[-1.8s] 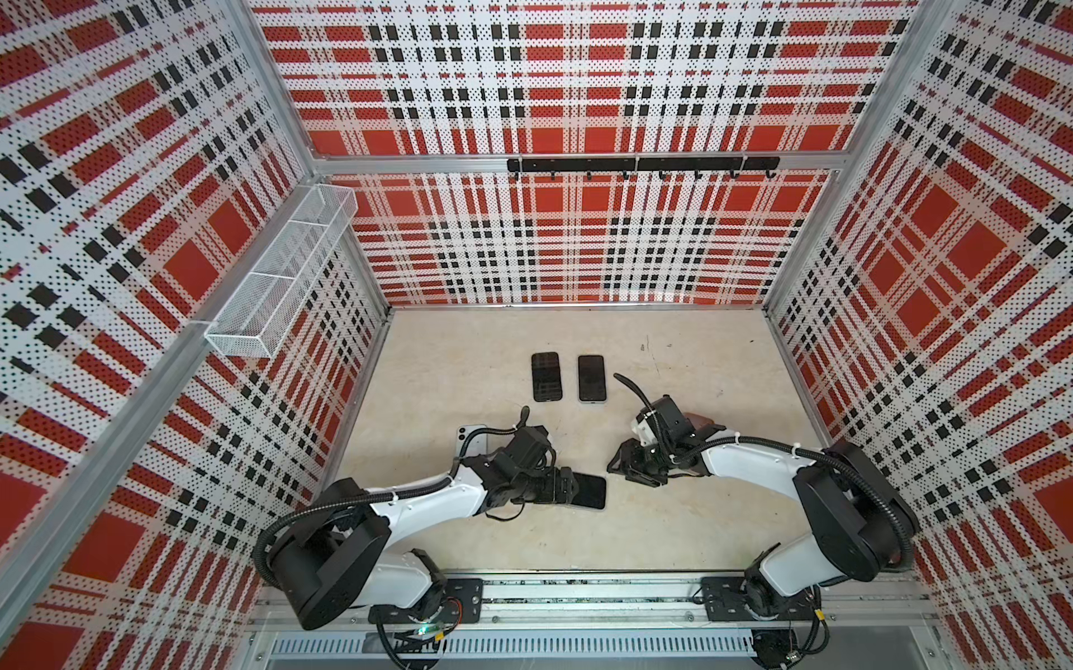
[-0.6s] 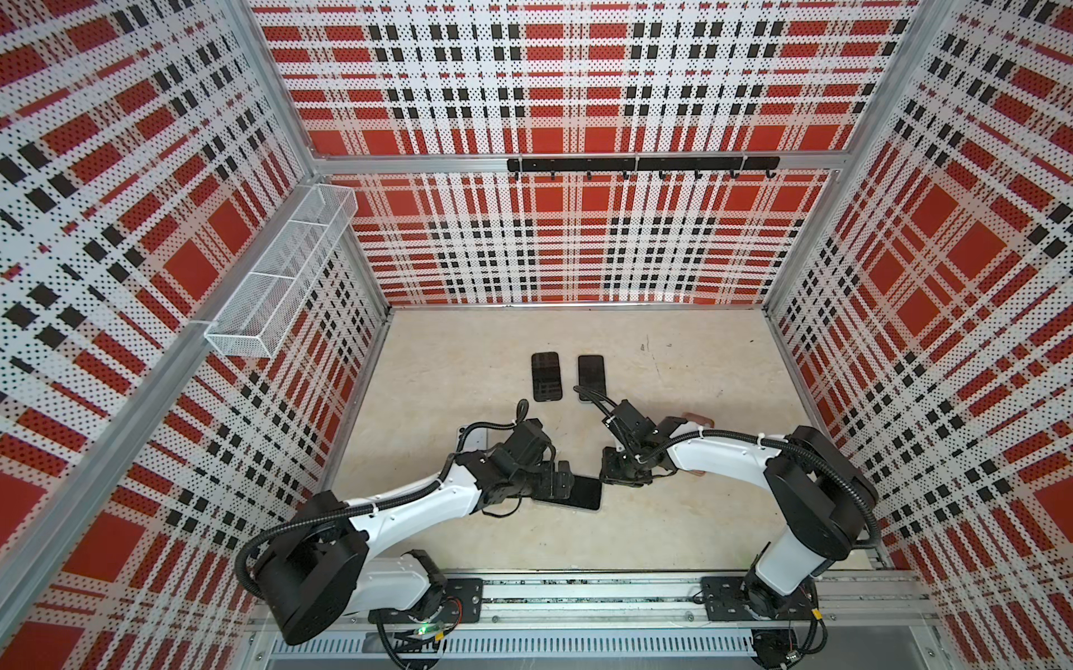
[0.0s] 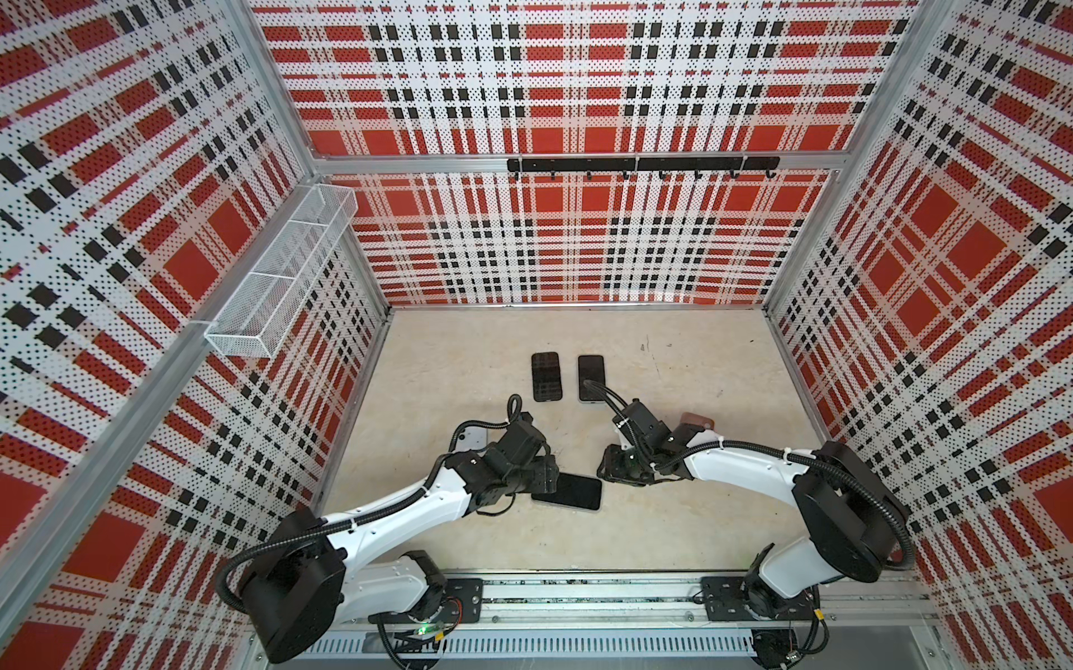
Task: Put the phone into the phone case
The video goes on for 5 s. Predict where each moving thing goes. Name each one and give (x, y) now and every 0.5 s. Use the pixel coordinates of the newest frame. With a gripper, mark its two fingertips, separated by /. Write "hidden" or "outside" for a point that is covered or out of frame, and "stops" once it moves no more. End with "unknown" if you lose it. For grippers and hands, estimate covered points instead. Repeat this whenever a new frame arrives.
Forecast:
robot's left gripper: (526, 472)/(556, 472) (530, 478)/(550, 478) (533, 483)/(542, 482) (535, 482)/(539, 482) (537, 474)/(537, 474) (533, 488)/(556, 486) (518, 508)/(557, 500) (529, 520)/(544, 515) (529, 520)/(539, 516) (531, 518)/(541, 514) (534, 512)/(544, 508)
robot's right gripper: (598, 474)/(614, 477) (595, 490)/(606, 493) (598, 489)/(601, 490) (595, 488)/(601, 490) (586, 486)/(600, 490) (584, 487)/(604, 492) (584, 493)/(603, 498) (575, 494)/(592, 499) (577, 494)/(588, 498) stops

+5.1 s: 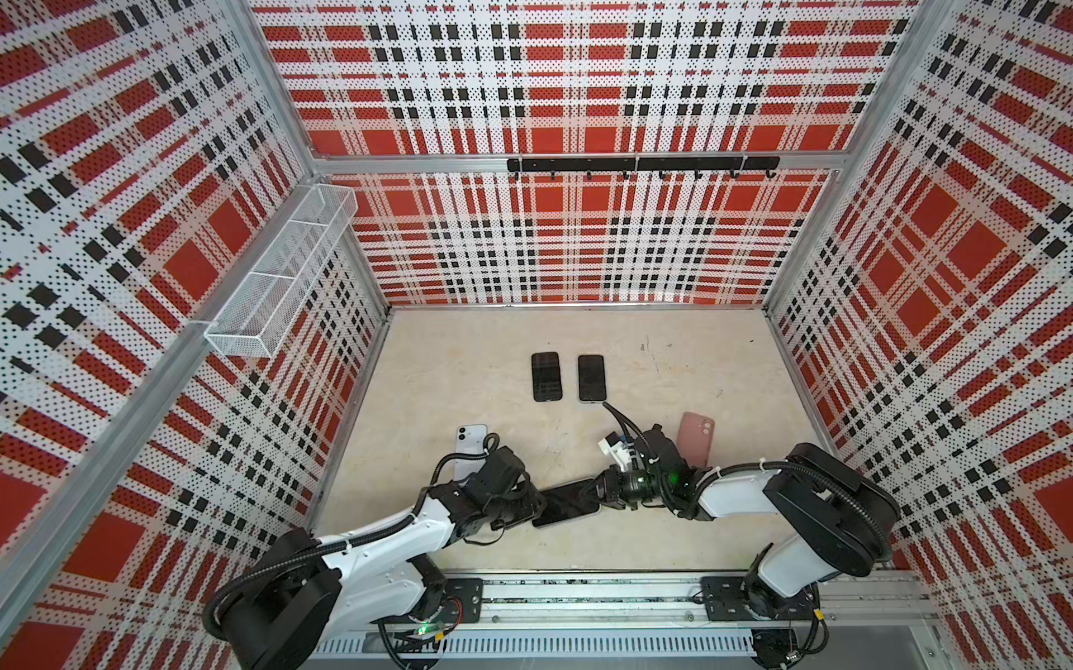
black phone: (565, 502) (563, 484) (572, 430) (573, 432) (578, 426) (580, 421) (582, 412) (582, 410) (583, 409) (587, 406) (588, 400)
robot's left gripper: (533, 512)/(545, 507) (513, 495)/(545, 480) (523, 455)/(543, 444) (541, 440)/(546, 436) (545, 436)/(547, 435) (547, 432)/(551, 429) (549, 409)/(552, 406) (551, 399)/(554, 397) (553, 394)/(554, 393) (555, 391)/(556, 390) (556, 385)/(557, 384)
robot's right gripper: (579, 497)/(582, 498) (579, 477)/(581, 478) (590, 427)/(590, 429) (593, 425)/(593, 426) (599, 417)/(599, 418) (601, 415)/(601, 416) (602, 410)/(602, 411) (603, 408)/(602, 409) (604, 409)/(604, 409) (607, 404)/(606, 406) (608, 392)/(607, 393)

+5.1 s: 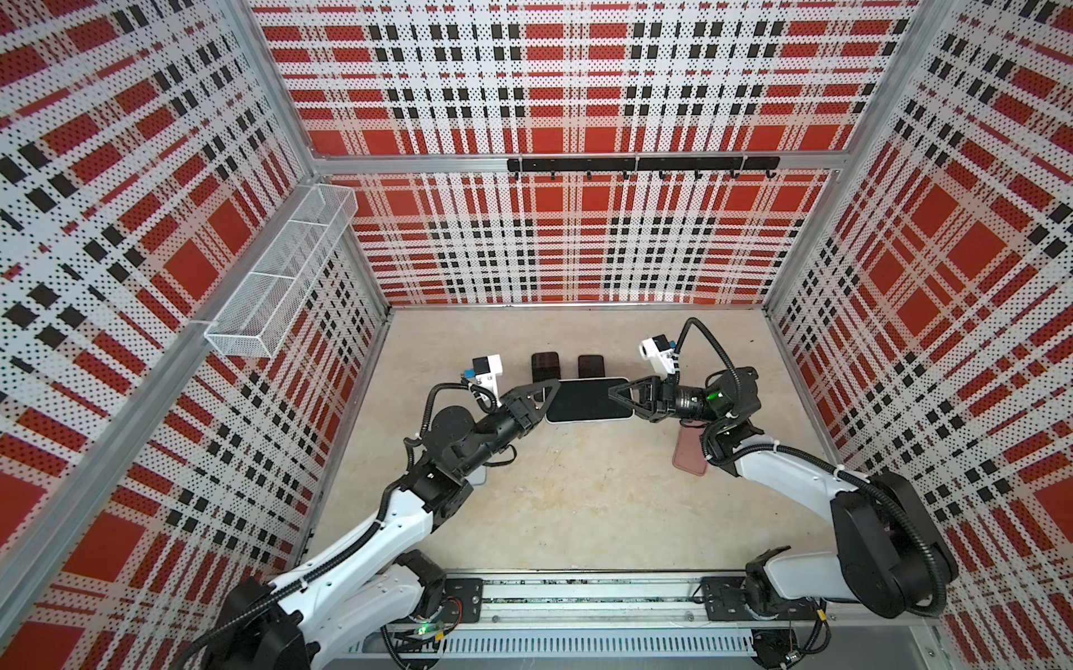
black phone: (588, 399) (589, 403) (590, 397) (592, 382) (597, 368) (607, 363) (607, 412) (609, 420) (610, 425) (601, 418) (566, 395)
robot's left gripper: (557, 386)/(558, 383) (564, 381)/(565, 380) (563, 378)/(564, 377) (557, 351)/(557, 349) (562, 350)/(563, 348) (547, 359)/(563, 352) (554, 400)/(571, 404) (591, 437)/(596, 439) (591, 447)/(594, 448) (591, 446)/(592, 447) (546, 409)/(548, 408)
robot's right gripper: (608, 393)/(608, 394) (608, 399)/(608, 400) (608, 392)/(607, 395) (614, 380)/(611, 384) (604, 366)/(603, 367) (616, 362)/(616, 363) (618, 404)/(618, 404) (618, 419)/(618, 419) (617, 416)/(617, 416) (618, 416)/(618, 415) (649, 369)/(654, 371)

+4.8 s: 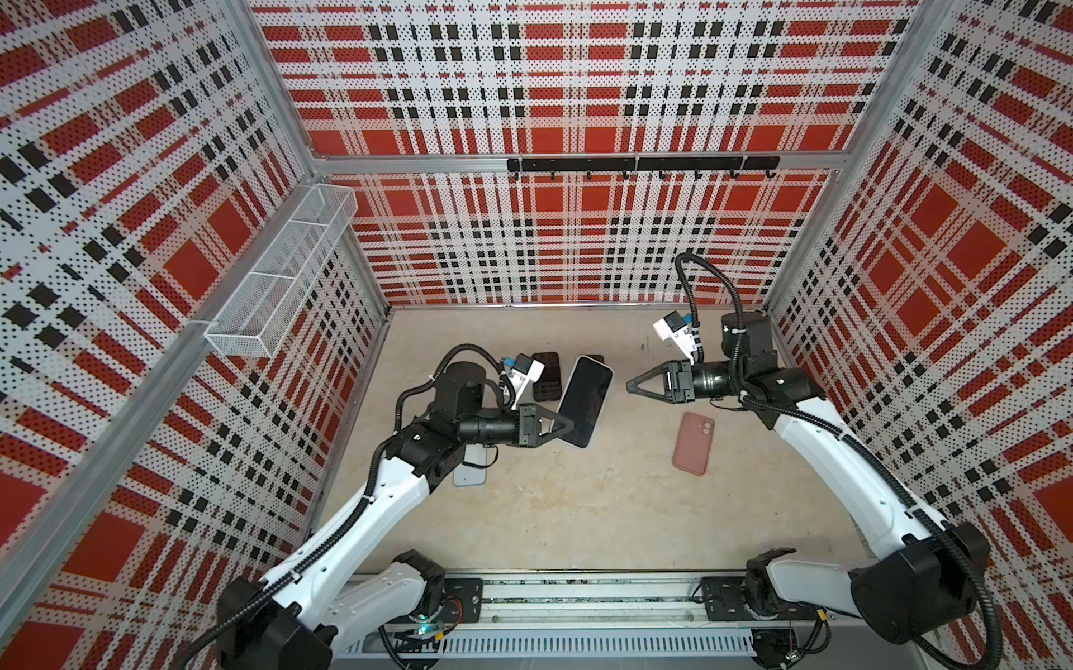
black phone: (583, 400) (540, 387) (509, 376) stops
light blue phone: (471, 454) (471, 454) (471, 454) (471, 454) (471, 454) (471, 454) (471, 454) (471, 454) (475, 452) (493, 452) (533, 466)
robot's left gripper: (571, 426)/(573, 426) (509, 402)/(511, 401) (507, 388)/(510, 387) (508, 388)/(510, 386) (502, 391)/(508, 387) (462, 382)/(493, 366) (435, 389)/(480, 375) (447, 481)/(491, 471) (457, 470)/(492, 460) (473, 454)/(501, 450) (515, 470)/(543, 476)
robot's right gripper: (627, 389)/(629, 390) (653, 381)/(660, 383) (650, 387)/(656, 390) (645, 388)/(652, 392) (646, 388)/(653, 392) (655, 394)/(664, 396) (681, 398)/(698, 397) (673, 410)/(692, 410) (671, 405)/(690, 404) stops

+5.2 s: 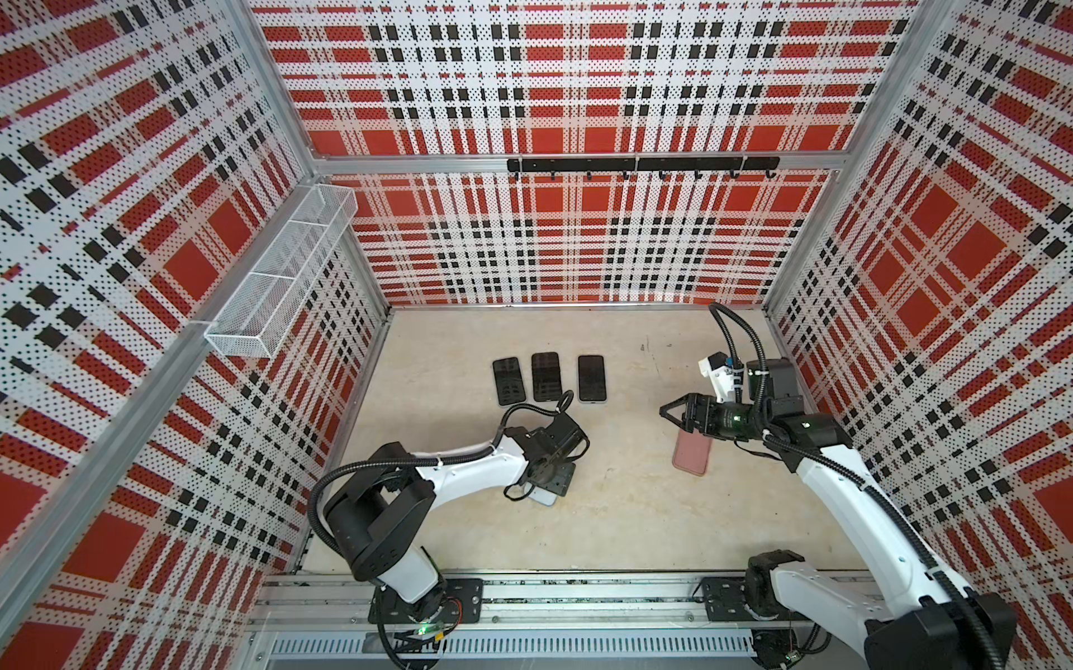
light blue phone: (553, 476) (584, 461) (594, 453) (597, 446) (602, 439) (615, 410) (624, 413) (629, 418) (610, 409) (605, 412) (616, 429)
robot's left gripper: (534, 469)/(561, 479) (570, 457)/(594, 473) (580, 453)/(603, 471) (585, 447)/(609, 465) (582, 433)/(613, 457) (583, 419)/(617, 451) (606, 411)/(631, 439) (620, 420)/(623, 423) (604, 414)/(606, 415) (600, 416)/(602, 417) (611, 434)/(612, 435)
robot's right gripper: (662, 411)/(682, 416) (635, 436)/(647, 446) (614, 438)/(624, 446) (606, 444)/(608, 445) (612, 436)/(613, 437) (628, 407)/(629, 408) (634, 410)/(635, 411) (635, 409)/(636, 410) (651, 384)/(658, 396) (665, 386)/(673, 390) (658, 404)/(665, 405)

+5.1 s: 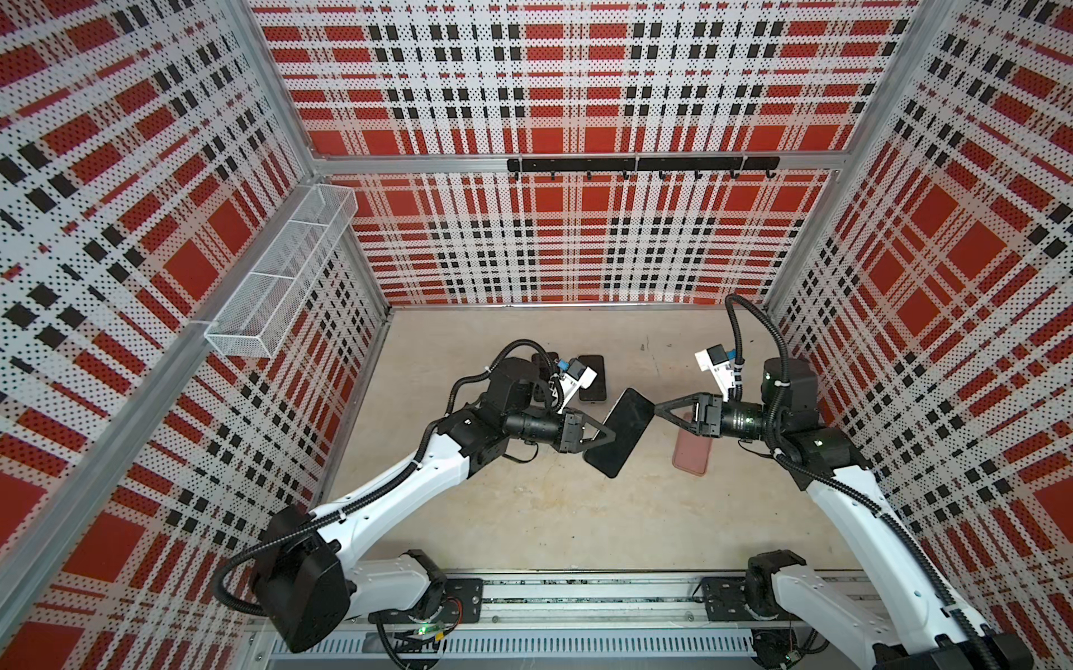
light blue phone: (619, 432) (622, 438) (625, 435) (627, 422) (637, 391) (638, 388) (629, 403) (628, 421) (640, 412) (652, 399) (692, 405)
robot's left gripper: (611, 435)/(612, 436) (616, 440)/(616, 441) (620, 441)/(621, 441) (618, 422)/(625, 425) (607, 408)/(615, 408) (620, 398)/(620, 398) (600, 404)/(601, 404) (597, 425)/(597, 425) (596, 422)/(597, 423) (573, 400)/(582, 398) (546, 453)/(568, 440)
robot's right gripper: (656, 409)/(662, 411) (643, 420)/(643, 421) (634, 427)/(633, 427) (632, 409)/(632, 410) (647, 382)/(647, 383) (654, 375)/(653, 376) (661, 386)/(661, 385) (645, 406)/(641, 405) (642, 410)/(641, 410) (650, 396)/(650, 396) (706, 396)/(708, 397)

